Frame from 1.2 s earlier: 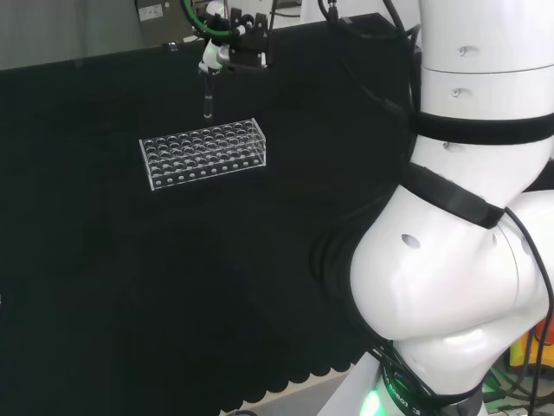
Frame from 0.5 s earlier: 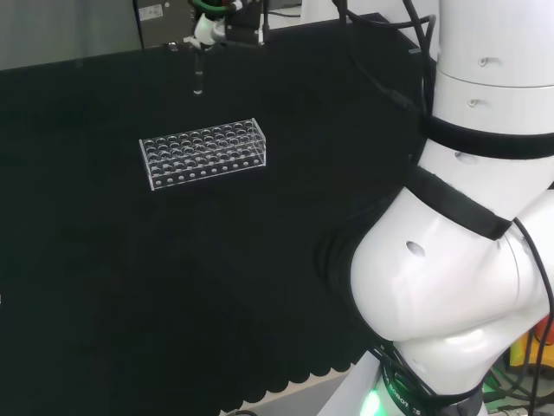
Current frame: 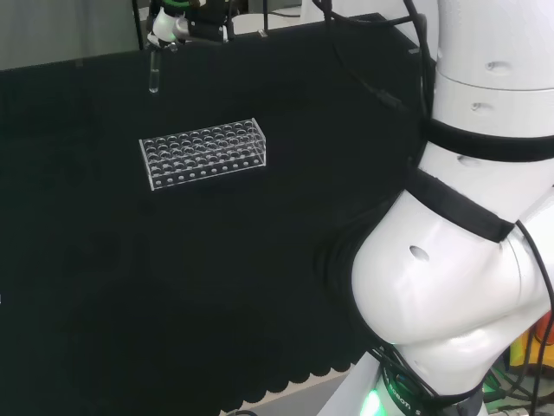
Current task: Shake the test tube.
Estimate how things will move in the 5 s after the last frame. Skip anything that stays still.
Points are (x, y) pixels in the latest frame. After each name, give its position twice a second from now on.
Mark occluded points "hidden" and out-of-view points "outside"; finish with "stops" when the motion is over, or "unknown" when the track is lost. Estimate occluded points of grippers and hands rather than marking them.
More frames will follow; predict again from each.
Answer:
clear glass test tube: (155, 68) (207, 59) (277, 54) (297, 51) (227, 65) (184, 71) (214, 68) (289, 60) (295, 59) (230, 65) (173, 70)
robot's hand: (166, 44) (214, 37) (307, 32) (307, 30) (234, 44) (178, 49) (215, 46) (297, 39) (309, 36) (234, 44) (176, 46)

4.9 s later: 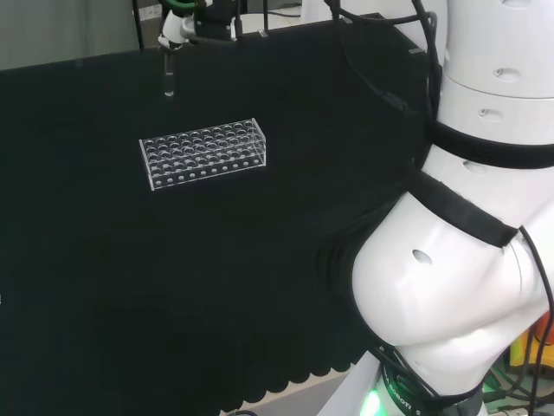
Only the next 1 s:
clear glass test tube: (169, 71) (203, 65) (269, 54)
robot's hand: (178, 46) (207, 41) (274, 32)

